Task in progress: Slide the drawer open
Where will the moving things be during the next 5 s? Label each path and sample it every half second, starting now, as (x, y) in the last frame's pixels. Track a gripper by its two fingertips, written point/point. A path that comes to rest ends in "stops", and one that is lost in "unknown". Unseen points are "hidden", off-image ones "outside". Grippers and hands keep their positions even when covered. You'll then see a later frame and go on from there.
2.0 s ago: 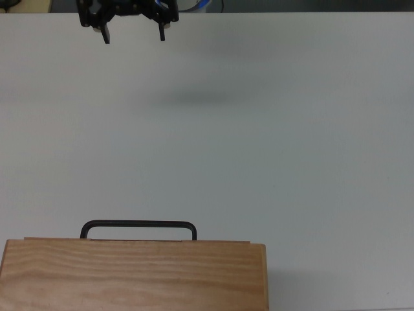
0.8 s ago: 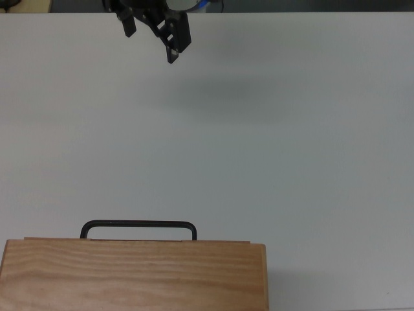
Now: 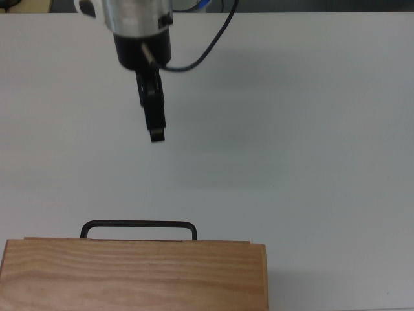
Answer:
wooden drawer with black handle: (135, 306) (135, 306) (135, 306) (135, 306) (135, 305) (135, 302) (137, 283) (139, 260) (141, 248) stops
gripper: (149, 104)/(153, 137) (145, 168)/(140, 195) (137, 201)/(128, 219) (145, 224)/(141, 235) (146, 230)/(144, 234) (145, 229)/(144, 232) (148, 207)/(146, 210) (150, 178)/(148, 182) (140, 151)/(139, 155) (138, 146)/(137, 150) (138, 152)/(132, 167)

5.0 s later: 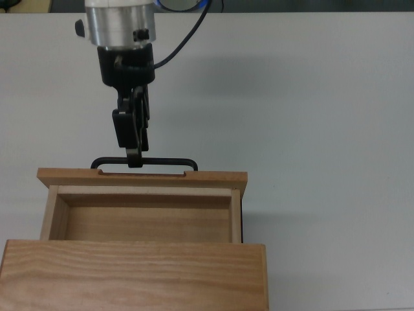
wooden drawer with black handle: (141, 248) (140, 251) (142, 237) (145, 206) (148, 178) (149, 164) (148, 161) stops
gripper: (138, 151)/(133, 164) (135, 167)/(132, 174) (138, 162)/(136, 167) (152, 127)/(151, 132) (157, 99)/(157, 105) (158, 83)/(158, 88) (150, 57)/(149, 72) (145, 36)/(148, 69) (136, 33)/(159, 62) (125, 40)/(168, 55) (119, 40)/(166, 42)

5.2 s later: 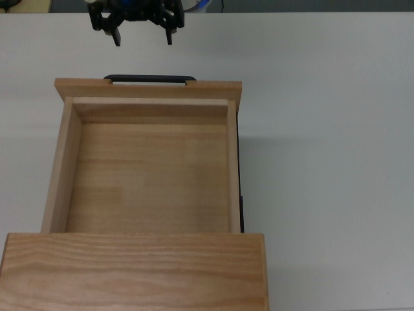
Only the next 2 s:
gripper: (118, 42)/(165, 41) (110, 47)/(158, 44) (104, 41)/(154, 41) (104, 36)/(154, 42) (105, 34)/(155, 41)

